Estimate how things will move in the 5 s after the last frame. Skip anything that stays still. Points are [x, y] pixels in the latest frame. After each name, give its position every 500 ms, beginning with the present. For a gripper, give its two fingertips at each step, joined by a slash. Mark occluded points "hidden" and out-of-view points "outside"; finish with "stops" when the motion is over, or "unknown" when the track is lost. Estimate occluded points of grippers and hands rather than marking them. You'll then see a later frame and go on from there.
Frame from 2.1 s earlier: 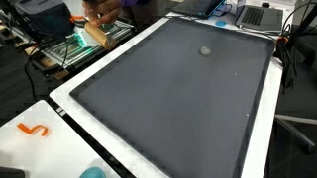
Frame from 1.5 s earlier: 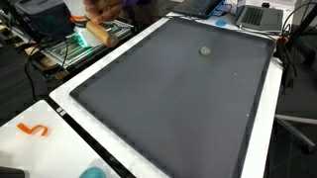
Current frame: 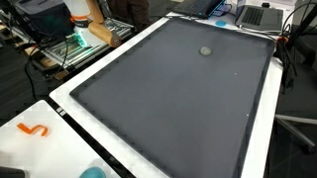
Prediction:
wooden hand roller: [102, 27] [102, 27] [103, 27] [134, 20] [169, 14] [191, 14] [205, 15] [212, 15] [216, 16] stops

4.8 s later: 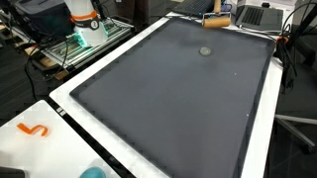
wooden hand roller: [217, 16] [219, 17] [221, 17] [224, 16] [227, 16] [226, 18] [225, 19] [217, 22] [210, 25] [201, 29] [194, 33]
gripper: outside outside outside outside outside outside outside outside [210, 4]/outside [198, 14]/[202, 3] [190, 20]/[193, 9]

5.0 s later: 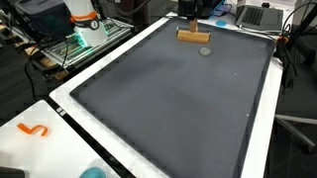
wooden hand roller: [194, 33] [191, 33] [189, 34] [187, 34] [189, 30] [192, 26] [194, 22] [197, 18] [202, 12] [208, 2] [208, 0]
gripper: [190, 20]/[193, 9] [185, 23]/[188, 12] [183, 24]/[186, 13] [183, 24]/[186, 13] [185, 22]/[187, 12] [189, 17]/[191, 7] [195, 9]/outside [200, 2]/outside outside outside outside

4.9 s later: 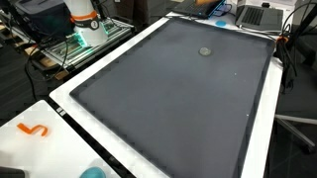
wooden hand roller: [208, 0] [208, 0] [207, 8] [205, 16] [204, 25] [203, 34] [203, 39] [203, 41] [205, 42] [206, 43] [208, 43]
gripper: outside outside outside outside [210, 11]/[204, 7] [209, 21]/[203, 16] [209, 25]/[204, 22] [210, 26]/[204, 22] [211, 26]/[205, 23] [213, 28]/[207, 24] [214, 29]/[208, 25]

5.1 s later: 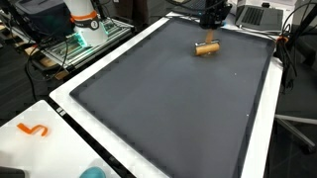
wooden hand roller: [208, 44] [208, 45] [209, 47] [210, 50] [211, 53] [211, 59] [213, 59] [219, 50] [223, 33] [216, 21] [212, 15]
gripper: [214, 29]/[208, 25] [214, 30]/[209, 26] [215, 31]/[210, 27] [215, 33]/[211, 29] [216, 36]/[212, 33] [217, 43]/[212, 39] [218, 42]/[213, 38] [224, 30]/[219, 27] [229, 9]/[223, 8] outside outside

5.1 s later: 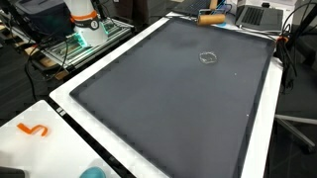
wooden hand roller: [212, 14] [213, 16] [215, 16] [216, 16] [218, 16] [222, 15] [228, 14] [232, 13] [235, 16] [236, 20] [229, 27]
gripper: outside outside outside outside outside outside outside outside outside outside [236, 2]/outside

